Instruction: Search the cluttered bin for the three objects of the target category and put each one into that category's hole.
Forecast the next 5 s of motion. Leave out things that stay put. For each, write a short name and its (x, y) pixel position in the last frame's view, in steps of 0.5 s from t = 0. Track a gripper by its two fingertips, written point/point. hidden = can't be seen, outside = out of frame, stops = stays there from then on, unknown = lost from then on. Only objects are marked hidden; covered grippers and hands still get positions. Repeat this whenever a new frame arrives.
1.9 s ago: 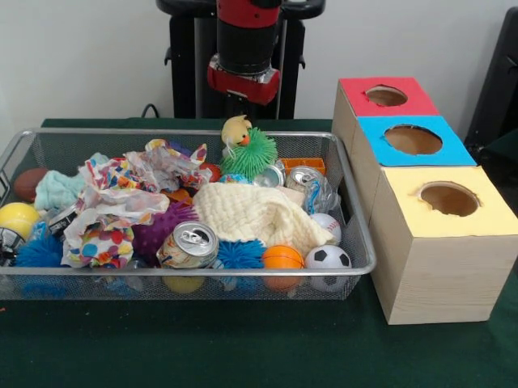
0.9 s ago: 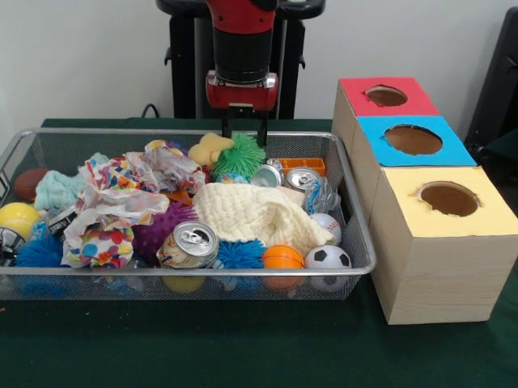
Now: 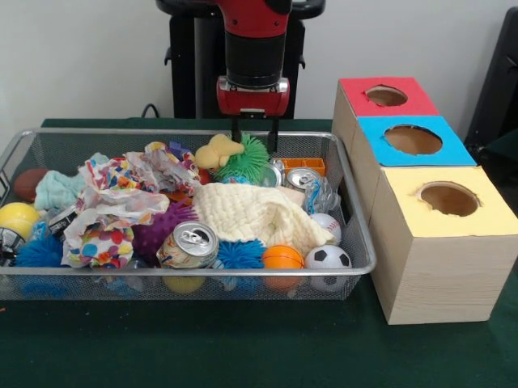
yellow plush duck: (218, 152) (207, 158) (201, 163) stops
green spiky ball: (243, 158) (239, 158) (233, 160) stops
gripper: (265, 153)/(239, 153) (252, 153)/(226, 152) (219, 153)/(192, 153) (202, 168)/(173, 168) (197, 177)/(197, 177) (207, 179)/(207, 179) (221, 178)/(193, 180) (221, 176)/(191, 177) (226, 164)/(198, 166) (217, 157)/(190, 160) (210, 163)/(184, 166)

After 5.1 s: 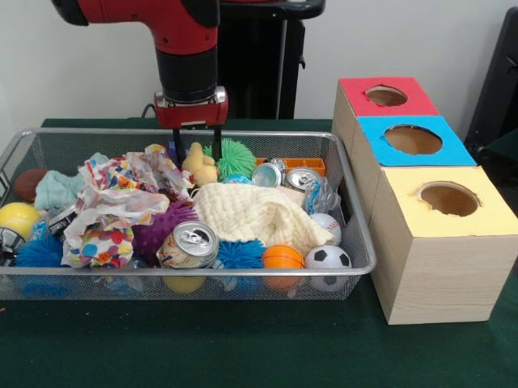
yellow plush duck: (200, 165) (196, 164) (200, 155) (210, 115) (248, 95) (291, 87) (310, 79) (308, 72) (324, 62) (335, 61) (337, 70)
gripper: (210, 162)/(184, 165) (187, 166)/(187, 166) (190, 165)/(190, 165) (194, 126)/(194, 126) (220, 96)/(220, 96) (275, 92)/(275, 92) (296, 83)/(296, 83) (295, 76)/(295, 76) (309, 65)/(309, 65) (321, 61)/(321, 61) (327, 74)/(327, 74)

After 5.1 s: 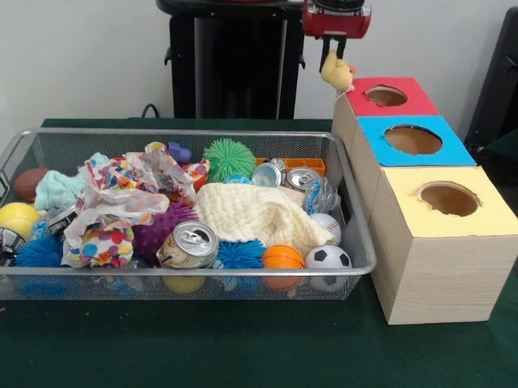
yellow plush duck: (338, 71) (350, 65) (367, 44) (364, 43) (361, 55) (364, 60) (368, 64) (371, 67) (377, 68) (397, 72) (396, 82)
gripper: (328, 75)/(328, 75) (341, 71)/(341, 71) (357, 51)/(357, 51) (354, 45)/(354, 45) (353, 58)/(353, 58) (356, 63)/(356, 63) (361, 67)/(361, 67) (368, 72)/(368, 72) (373, 70)/(373, 70) (390, 70)/(390, 70) (394, 78)/(394, 78)

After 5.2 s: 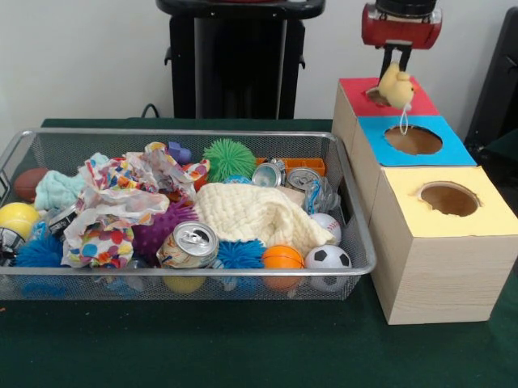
yellow plush duck: (396, 86) (381, 108) (380, 105) (379, 92) (378, 85) (389, 83) (399, 85) (393, 92) hidden hidden hidden
gripper: (389, 86)/(389, 86) (368, 116)/(368, 116) (369, 112)/(369, 112) (370, 96)/(370, 96) (366, 87)/(366, 87) (375, 87)/(375, 87) (388, 88)/(388, 88) (386, 94)/(386, 94) (373, 128)/(373, 128) (373, 132)/(373, 132) (385, 135)/(373, 136)

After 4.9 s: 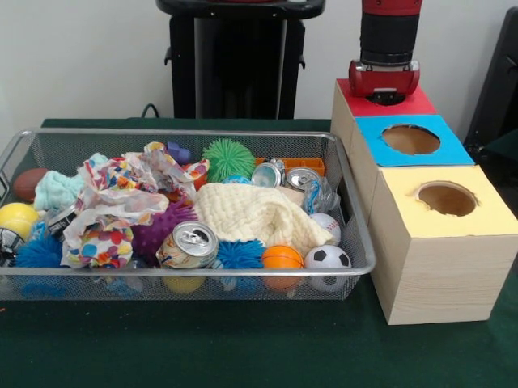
gripper: (389, 136)/(371, 137) (389, 136)/(370, 136) (388, 137)/(369, 136) (388, 136)/(369, 136) (378, 133)/(374, 133) (373, 125)/(373, 125) (372, 110)/(372, 110) (384, 95)/(373, 94) (390, 92)/(365, 91) (387, 92)/(362, 91) (383, 75)/(358, 74)

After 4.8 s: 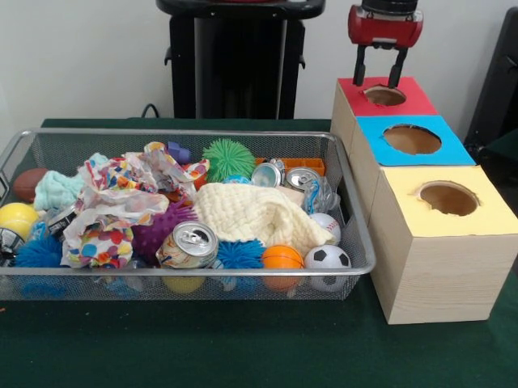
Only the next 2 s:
gripper: (385, 89)/(360, 87) (383, 68)/(358, 67) (377, 56)/(367, 55) (366, 54)/(366, 54) (356, 55)/(356, 55)

